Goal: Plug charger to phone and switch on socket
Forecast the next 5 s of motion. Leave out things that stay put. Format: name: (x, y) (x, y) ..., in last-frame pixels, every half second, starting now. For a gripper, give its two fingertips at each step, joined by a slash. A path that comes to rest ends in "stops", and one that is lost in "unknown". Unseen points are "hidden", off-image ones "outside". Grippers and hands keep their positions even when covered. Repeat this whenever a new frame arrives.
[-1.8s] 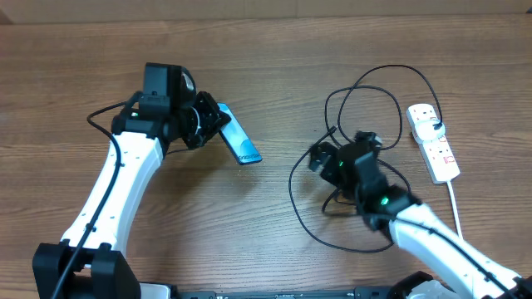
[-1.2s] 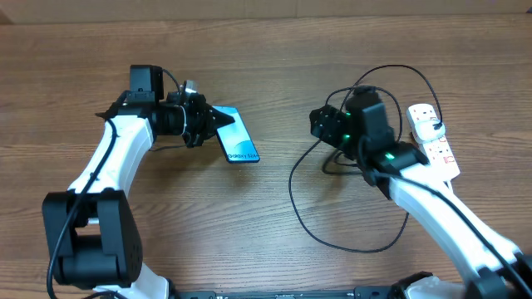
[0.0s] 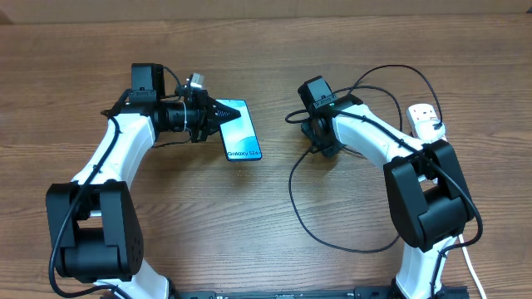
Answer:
blue-screen smartphone: (238, 130) (238, 130) (233, 108) (230, 94) stops
black charging cable: (364, 149) (364, 150) (358, 156) (353, 158) (349, 154) stops
robot's left gripper: (238, 115)/(239, 114) (239, 115)/(239, 114) (239, 89)/(240, 89) (234, 75)/(234, 74) stops
robot's right gripper: (316, 134)/(327, 146) (322, 144)/(322, 144) (308, 177)/(308, 177) (250, 191)/(250, 191) (245, 171)/(245, 171) (246, 166)/(246, 166) (246, 167)/(246, 167) (242, 164)/(243, 164) stops

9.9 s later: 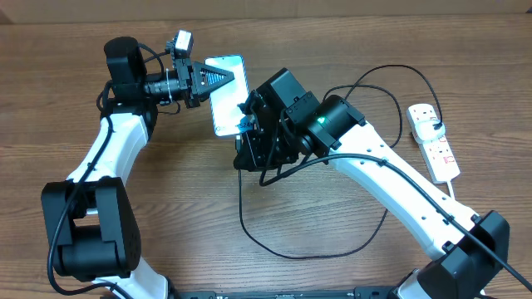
robot's right gripper: (239, 165)/(239, 165) (239, 165)/(239, 165) (237, 163)/(237, 163) (237, 162)/(237, 162) (237, 162)/(237, 162) (236, 161)/(236, 161) (236, 161)/(236, 161) (230, 147)/(238, 146) (228, 154)/(266, 148) (225, 146)/(250, 139) (232, 147)/(251, 143)

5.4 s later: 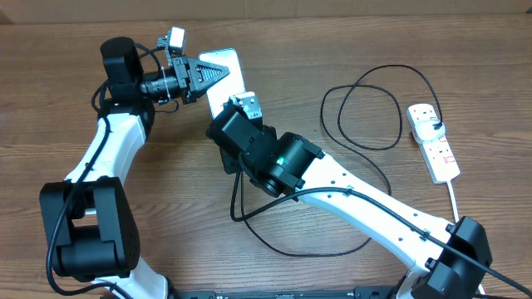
blue-screen smartphone: (225, 90) (221, 86) (232, 92) (255, 128) (252, 153) (252, 162) stops
black charging cable: (346, 153) (346, 151) (346, 153) (347, 164) (344, 170) stops
robot's left gripper: (228, 71)/(228, 71) (224, 69)/(224, 68) (238, 75)/(238, 74) (266, 106)/(267, 106) (256, 136)/(256, 136) (259, 151)/(261, 150) (254, 153)/(260, 150) (243, 153)/(254, 150) (240, 154)/(253, 152) (234, 156)/(248, 153) (192, 151)/(212, 147)
robot's right gripper: (238, 141)/(239, 141) (235, 137)/(235, 137) (230, 146)/(253, 141) (254, 160)/(302, 148) (265, 151)/(314, 140) (265, 152)/(314, 141) (264, 152)/(314, 141) (262, 148)/(311, 138) (258, 148)/(307, 143) (265, 142)/(314, 142) (310, 156)/(310, 156)

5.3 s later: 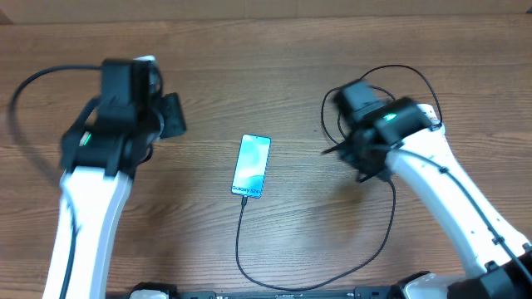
robot's left gripper: (152, 114)/(178, 109) (106, 158)/(138, 148) (84, 176)/(137, 154) (84, 175)/(138, 153) (84, 175)/(138, 153) (75, 186)/(129, 164) (56, 211)/(112, 187) (49, 250)/(104, 225) (62, 281)/(116, 254) (62, 281)/(116, 255) outside/(110, 275)
robot's right gripper: (362, 164)/(362, 164) (435, 149)/(435, 149) (448, 154)/(448, 154) (441, 151)/(441, 151) (444, 151)/(444, 151) (448, 148)/(448, 148) (442, 145)/(442, 145) (440, 142)/(440, 142) (439, 142)/(439, 142) (439, 143)/(439, 143) (442, 140)/(442, 140)

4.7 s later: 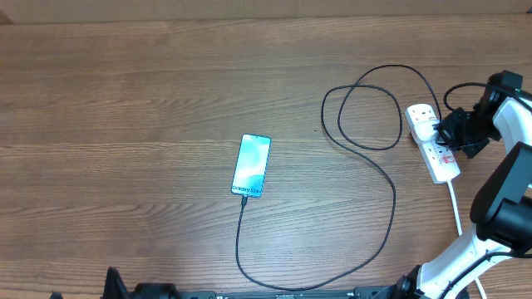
robot's right gripper: (439, 143)/(439, 143) (443, 139)/(443, 139) (442, 140)/(442, 140) (439, 142)/(439, 142) (438, 143)/(438, 143) (438, 144)/(438, 144) (448, 155)/(448, 155) (454, 148)/(454, 148) (446, 136)/(446, 136) stops

